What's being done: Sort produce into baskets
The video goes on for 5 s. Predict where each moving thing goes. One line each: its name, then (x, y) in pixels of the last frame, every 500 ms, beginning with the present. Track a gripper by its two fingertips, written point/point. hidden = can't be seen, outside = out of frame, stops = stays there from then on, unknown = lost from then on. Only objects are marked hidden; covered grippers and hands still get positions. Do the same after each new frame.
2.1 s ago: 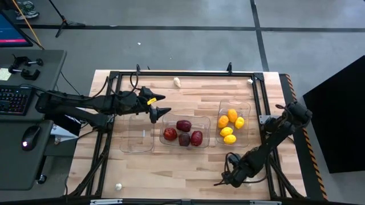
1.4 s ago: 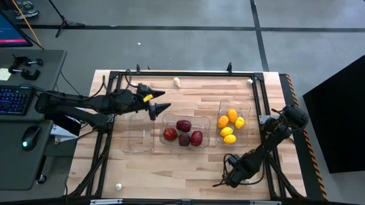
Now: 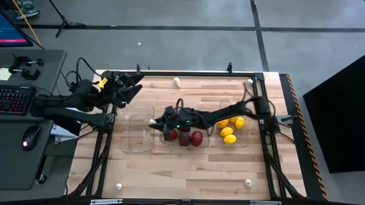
white garlic bulb: (152, 122) (148, 130) (144, 137) (140, 145) stops
robot's left gripper: (144, 75)/(142, 85) (144, 75)/(142, 85) (137, 74)/(134, 85) (141, 73)/(151, 78) (126, 80)/(140, 83) (127, 84)/(140, 84) (129, 86)/(142, 87) (133, 87)/(140, 87) (144, 80)/(147, 81) (136, 115)/(138, 118) (130, 120)/(136, 126)
robot's right gripper: (149, 126)/(150, 123) (138, 132)/(141, 124) (158, 117)/(160, 108) (189, 104)/(194, 96) (203, 111)/(207, 104) (203, 110)/(208, 104) (204, 103)/(209, 98) stops

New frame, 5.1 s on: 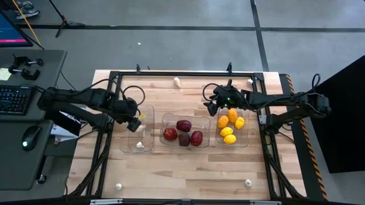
white garlic bulb: (119, 187) hidden hidden hidden hidden (128, 165) (138, 140) (143, 121) (142, 116) stops
robot's left gripper: (130, 121)/(137, 126) (128, 160)/(132, 170) (112, 178)/(114, 190) (118, 180)/(117, 192) (118, 180)/(118, 191) (121, 174)/(121, 175) (140, 128)/(143, 133) (136, 122)/(141, 129) (141, 107)/(147, 112) (148, 78)/(155, 79) (148, 73)/(154, 74)
robot's right gripper: (203, 103)/(209, 98) (202, 109)/(206, 103) (197, 129)/(198, 125) (197, 134)/(200, 131) (197, 134)/(200, 131) (198, 136)/(200, 133) (198, 136)/(200, 132) (197, 133)/(199, 130) (185, 106)/(189, 103) (174, 84)/(180, 80) (173, 82)/(180, 79)

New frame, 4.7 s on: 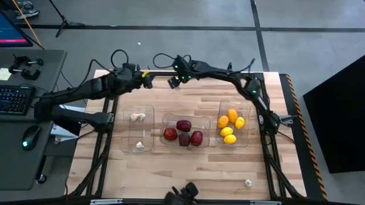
elongated cream garlic: hidden hidden hidden hidden (145, 100) (143, 119) stops
robot's left gripper: (148, 74)/(155, 74) (149, 74)/(155, 75) (150, 75)/(156, 77) (145, 71)/(151, 72) (134, 64)/(140, 65) (138, 67)/(143, 68) (136, 77)/(136, 81) (144, 82)/(145, 86) (160, 89)/(163, 93) stops
robot's right gripper: (173, 83)/(180, 79) (175, 83)/(183, 79) (173, 84)/(180, 81) (177, 78)/(178, 78) (152, 92)/(152, 91) (141, 125)/(141, 122) (151, 128)/(154, 118) (199, 149)/(199, 137) (237, 184)/(244, 176) (243, 187)/(251, 180) (244, 188)/(252, 181)

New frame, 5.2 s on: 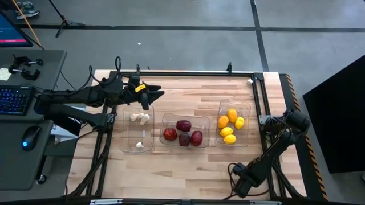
white garlic bulb: hidden hidden (170, 132) (153, 129) (149, 146) stops
robot's left gripper: (162, 87)/(165, 92) (161, 87)/(164, 91) (163, 96)/(164, 100) (153, 94)/(153, 99) (152, 92)/(152, 98) (147, 89)/(147, 95) (150, 80)/(153, 85) (160, 68)/(164, 71) (160, 52)/(163, 55) (159, 45)/(163, 48) (159, 44)/(162, 47)
robot's right gripper: (247, 189)/(252, 184) (230, 177)/(232, 174) (167, 135)/(168, 132) (150, 131)/(152, 127) (140, 130)/(143, 124) (178, 113)/(182, 106) (222, 93)/(229, 92) (242, 80)/(244, 81) (247, 80)/(247, 80) (250, 84)/(250, 84) (250, 79)/(250, 79)

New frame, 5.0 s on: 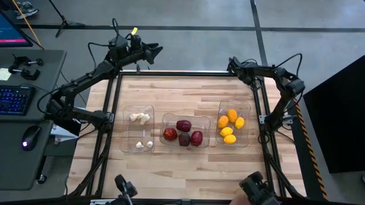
white garlic bulb: hidden hidden (231, 87) (231, 88) (231, 88) (230, 89) (228, 94) (228, 95) hidden hidden hidden
robot's left gripper: (159, 44)/(162, 47) (158, 44)/(162, 47) (157, 43)/(162, 47) (158, 44)/(162, 47) (161, 48)/(165, 50) (169, 58)/(171, 63) (172, 68)/(174, 73) (177, 77)/(180, 81) (181, 89)/(184, 94) (169, 75)/(172, 81) (169, 78)/(172, 84)
robot's right gripper: (250, 79)/(250, 79) (252, 82)/(252, 82) (245, 84)/(245, 84) (234, 82)/(234, 82) (231, 84)/(231, 84) (231, 86)/(231, 86) (224, 93)/(224, 93) (230, 78)/(230, 78) (228, 78)/(228, 78) (229, 96)/(229, 96) (227, 93)/(227, 93)

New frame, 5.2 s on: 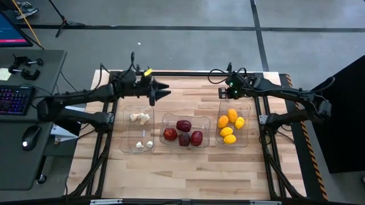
white garlic bulb: hidden hidden (228, 95) hidden hidden hidden (173, 95) (150, 116) (142, 128) (145, 134) (147, 140)
robot's left gripper: (169, 86)/(171, 91) (167, 87)/(169, 91) (167, 86)/(168, 90) (167, 87)/(168, 90) (166, 85)/(168, 89) (165, 85)/(168, 89) (156, 70)/(158, 73) (157, 72)/(159, 74) (157, 72)/(159, 73) (148, 70)/(149, 74) (142, 75)/(142, 80)
robot's right gripper: (227, 94)/(227, 94) (225, 89)/(226, 90) (224, 89)/(232, 92) (225, 94)/(232, 98) (226, 95)/(231, 97) (217, 87)/(221, 87) (171, 96)/(173, 94) (144, 121)/(145, 117) (138, 128)/(140, 122) (154, 123)/(155, 115) (186, 111)/(186, 109)

